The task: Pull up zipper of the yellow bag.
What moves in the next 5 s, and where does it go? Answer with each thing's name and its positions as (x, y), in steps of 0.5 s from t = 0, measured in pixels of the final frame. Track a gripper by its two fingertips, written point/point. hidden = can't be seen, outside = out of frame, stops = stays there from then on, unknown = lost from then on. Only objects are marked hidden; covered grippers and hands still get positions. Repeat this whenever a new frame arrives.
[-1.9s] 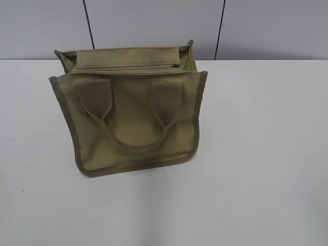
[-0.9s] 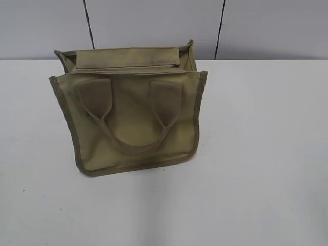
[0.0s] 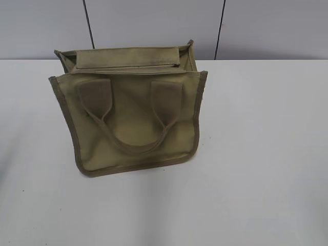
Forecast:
left gripper: outside (69, 118)/(52, 110) (84, 119)/(71, 111) (88, 112)/(82, 106) (82, 104)/(79, 101) (69, 90)/(67, 87) (45, 62)/(43, 58) (30, 45)/(28, 39) stops
right gripper: outside outside outside outside outside outside outside outside outside (76, 63)/(85, 61) (60, 66)/(66, 65)

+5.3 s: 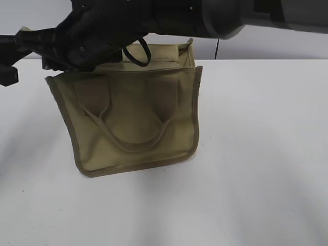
left gripper: (32, 47)/(30, 42) (32, 50)/(30, 44) (31, 53)/(30, 47) (27, 57)/(26, 51) (27, 60)/(25, 54) (45, 102)/(38, 89) (66, 147)/(52, 127) outside outside outside outside
right gripper: (50, 68)/(55, 68) (64, 64)/(68, 64) (77, 60)/(80, 61) (142, 68)/(145, 69) (183, 68)/(196, 66) (225, 54)/(236, 57) (262, 38)/(269, 49) outside outside outside outside

